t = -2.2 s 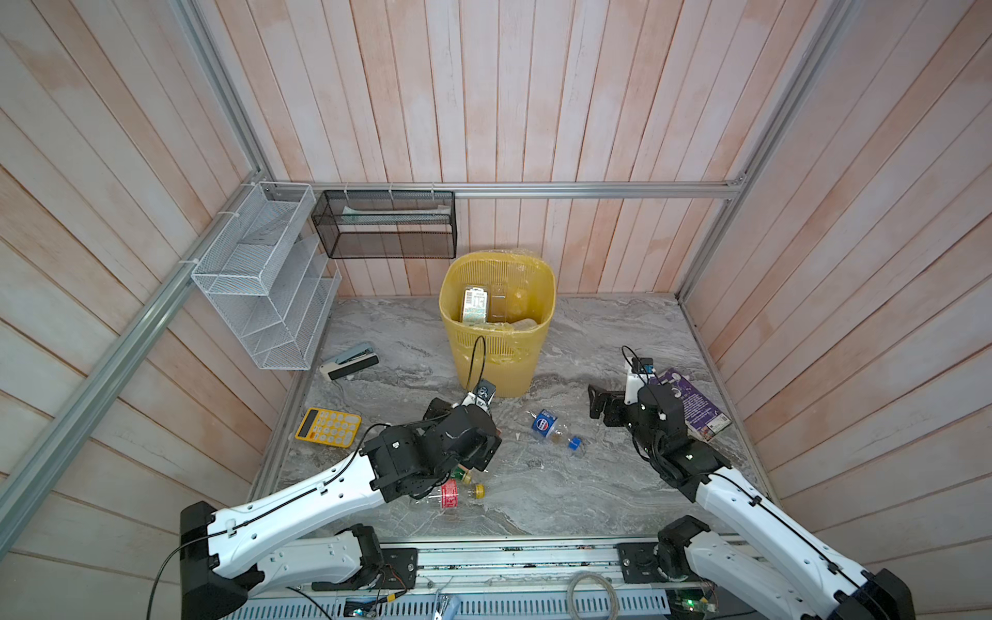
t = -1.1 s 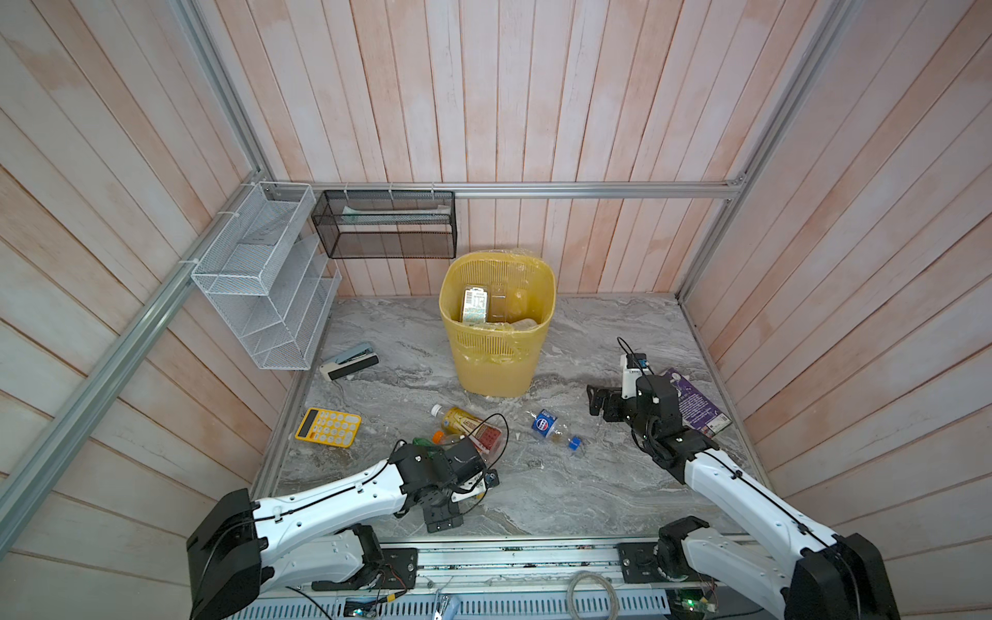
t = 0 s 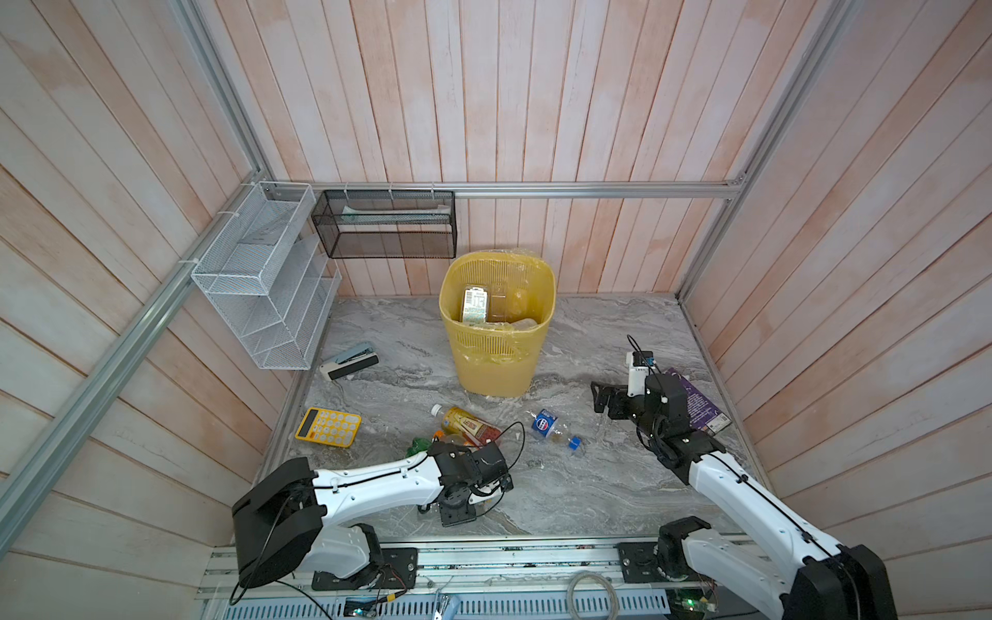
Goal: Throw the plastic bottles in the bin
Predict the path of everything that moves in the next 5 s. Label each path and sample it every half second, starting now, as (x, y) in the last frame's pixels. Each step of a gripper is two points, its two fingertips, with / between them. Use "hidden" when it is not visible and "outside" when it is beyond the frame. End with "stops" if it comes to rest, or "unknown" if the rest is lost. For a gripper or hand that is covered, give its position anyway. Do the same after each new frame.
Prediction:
clear bottle with red label: hidden (482, 467) (485, 395) (487, 324) (500, 308) stops
clear bottle with blue label: (549, 426) (549, 426) (549, 426) (549, 426) (549, 426) (549, 426) (548, 427) (554, 423) (582, 382) (563, 320) (469, 307)
left gripper: (451, 519)/(457, 485) (470, 494)/(479, 457) (488, 411)/(474, 383) (506, 328)/(470, 309) (502, 304)/(455, 291) (462, 340)/(415, 334) (427, 378)/(382, 377) (425, 394)/(384, 392) (425, 396)/(385, 393) (427, 401)/(389, 397) (424, 405)/(386, 399)
right gripper: (592, 384)/(597, 411) (597, 380)/(600, 409) (595, 379)/(599, 408) (593, 378)/(599, 407) (590, 381)/(598, 409) (572, 397)/(574, 421) (551, 413)/(539, 433) (558, 411)/(543, 428) (592, 375)/(571, 384) (583, 315)/(562, 324) (520, 293)/(532, 325)

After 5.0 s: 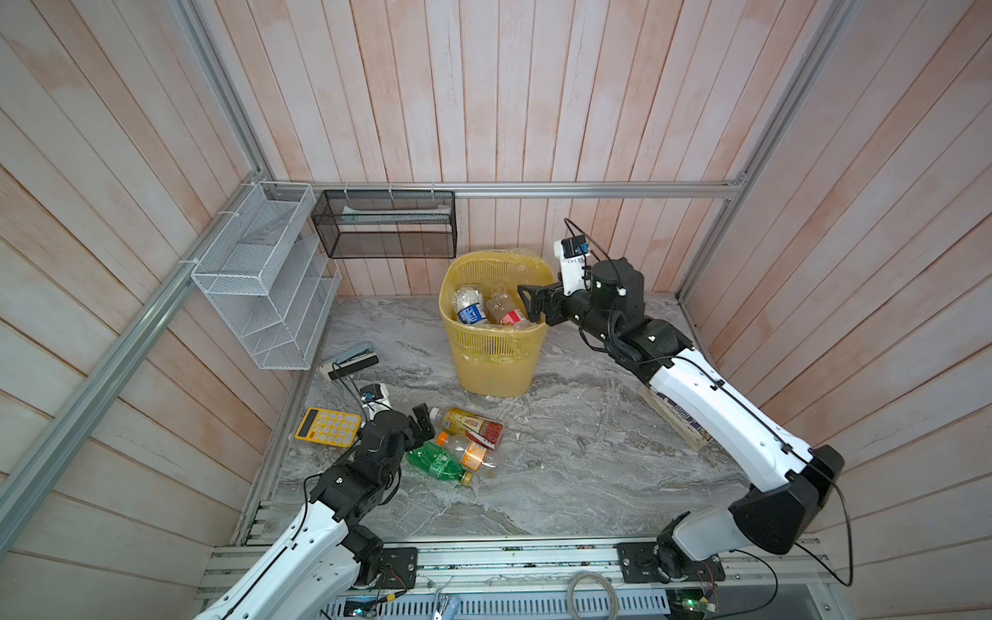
clear bottle with red label: (505, 313) (504, 315) (504, 315) (504, 315) (504, 315) (504, 315) (504, 315) (504, 315) (504, 315) (507, 316) (529, 313)
bottle with orange cap and label: (467, 451) (467, 451) (467, 451) (467, 452) (471, 455) (474, 459) (474, 459) (513, 429) (592, 361) (486, 296) (494, 316)
right gripper: (519, 287)/(530, 319) (526, 377)/(538, 406) (495, 441)/(486, 464) (479, 448)/(468, 473) (478, 450)/(465, 473) (479, 451)/(465, 473) (479, 451)/(466, 473) (525, 430)/(504, 444) (610, 368)/(572, 370) (495, 280)/(509, 315) (526, 309)/(539, 343)

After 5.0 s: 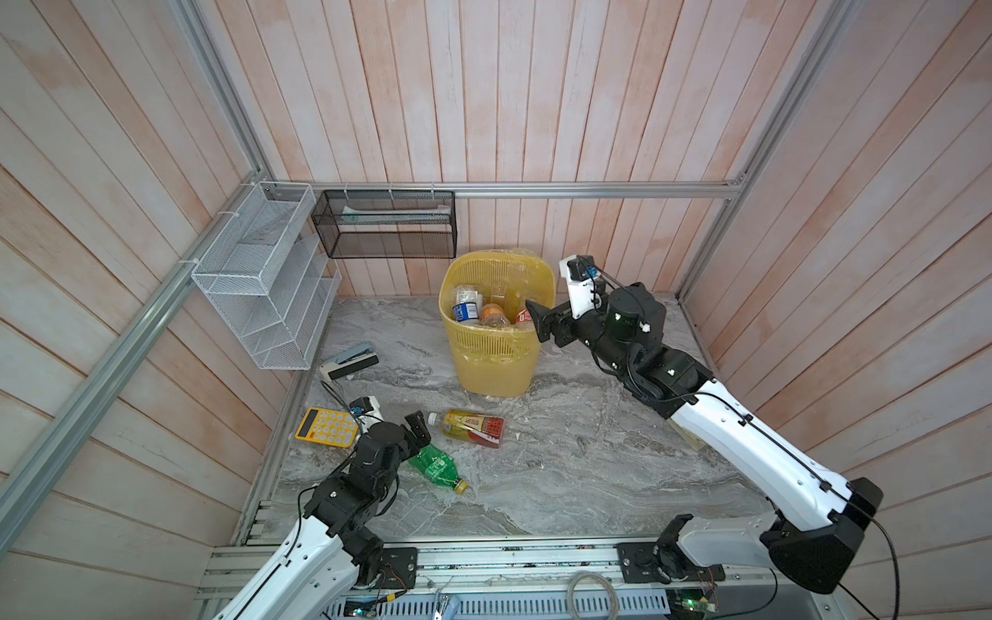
yellow and red tea bottle: (468, 426) (468, 426) (467, 426) (467, 432) (490, 423) (556, 357) (505, 260) (494, 272) stops
left gripper: (419, 412)/(381, 409) (417, 414)/(380, 411) (414, 417)/(377, 414) (410, 419)/(373, 416) (409, 420)/(372, 417) (410, 420)/(373, 417) (414, 419)/(377, 415) (417, 421)/(380, 419) (432, 437)/(399, 441) (445, 457)/(417, 469) (452, 459)/(424, 473)
right gripper: (527, 301)/(541, 336) (508, 419)/(510, 440) (476, 416)/(466, 439) (477, 423)/(465, 445) (504, 417)/(486, 437) (579, 363)/(544, 378) (522, 273)/(496, 277) (518, 297)/(529, 330) (559, 337)/(569, 371) (589, 367)/(595, 401) (595, 379)/(600, 412)

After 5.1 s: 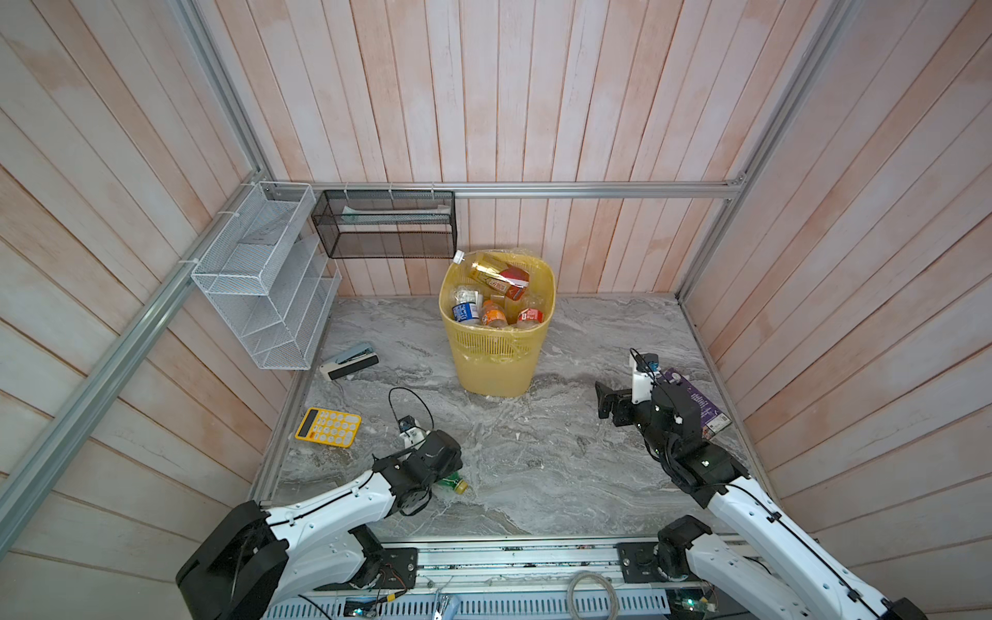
green bottle: (437, 465) (448, 460) (459, 458) (457, 445) (457, 380) (470, 276) (518, 301) stops
left gripper: (454, 459)/(426, 474) (466, 457)/(435, 466) (476, 457)/(443, 460) (472, 444)/(441, 447) (474, 376)/(441, 380) (493, 270)/(454, 274) (484, 302)/(437, 301) (444, 356)/(398, 358) (404, 383)/(358, 393) (385, 389)/(340, 407) (387, 376)/(342, 389)
right gripper: (597, 383)/(601, 415) (594, 386)/(599, 418) (592, 388)/(598, 419) (593, 388)/(597, 419) (596, 386)/(600, 418) (600, 381)/(603, 415) (600, 381)/(603, 415) (620, 381)/(615, 413) (635, 379)/(625, 408) (630, 376)/(623, 406) (625, 372)/(620, 403)

